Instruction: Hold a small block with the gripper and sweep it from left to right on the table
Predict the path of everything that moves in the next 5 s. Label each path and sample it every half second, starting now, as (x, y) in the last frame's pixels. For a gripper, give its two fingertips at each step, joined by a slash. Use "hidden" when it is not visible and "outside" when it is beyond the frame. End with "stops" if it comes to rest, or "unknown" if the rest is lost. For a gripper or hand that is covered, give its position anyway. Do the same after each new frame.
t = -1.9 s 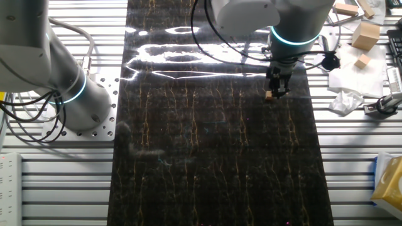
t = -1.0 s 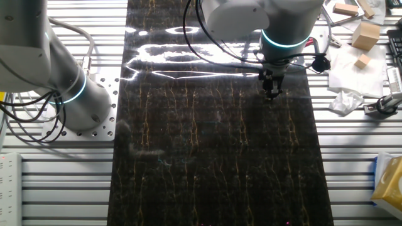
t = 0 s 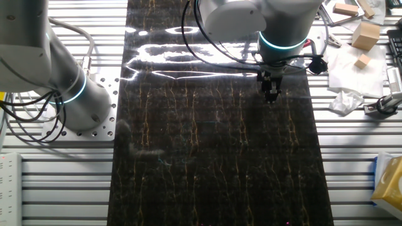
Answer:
gripper: (267, 86)/(269, 100) (267, 85)/(269, 101) (269, 83)/(270, 100) (269, 81)/(271, 98) (270, 81)/(271, 98) (269, 81)/(270, 98) (269, 81)/(270, 98) (269, 83)/(271, 100) (269, 82)/(270, 99) (270, 81)/(271, 98) (271, 79)/(272, 95)

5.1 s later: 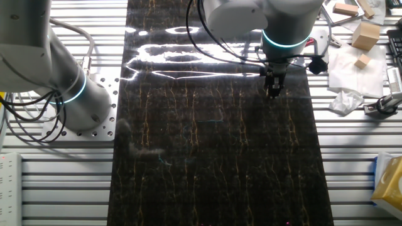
gripper: (271, 78)/(272, 95) (271, 78)/(271, 94) (271, 77)/(271, 94) (270, 77)/(271, 94) (269, 80)/(270, 97) (270, 80)/(270, 97) (271, 80)/(271, 96) (270, 79)/(270, 95) (270, 75)/(270, 92) (271, 70)/(270, 87) (271, 67)/(270, 83)

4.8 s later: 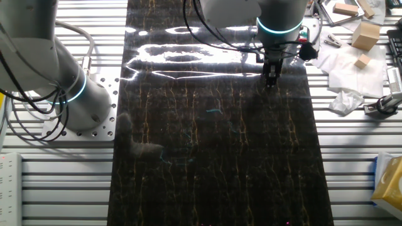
gripper: (271, 69)/(270, 85) (272, 65)/(271, 80) (272, 59)/(271, 75) (273, 55)/(271, 70) (272, 48)/(270, 63) (272, 42)/(269, 57) (272, 38)/(269, 52) (270, 34)/(267, 48) (270, 32)/(267, 46) (270, 36)/(268, 48) (268, 48)/(267, 58)

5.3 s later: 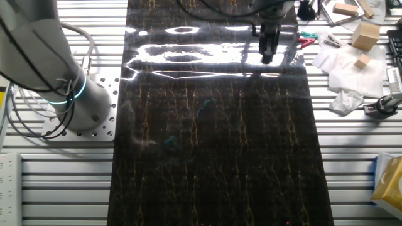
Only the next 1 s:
gripper: (266, 56)/(266, 66) (267, 62)/(268, 72) (266, 65)/(267, 70)

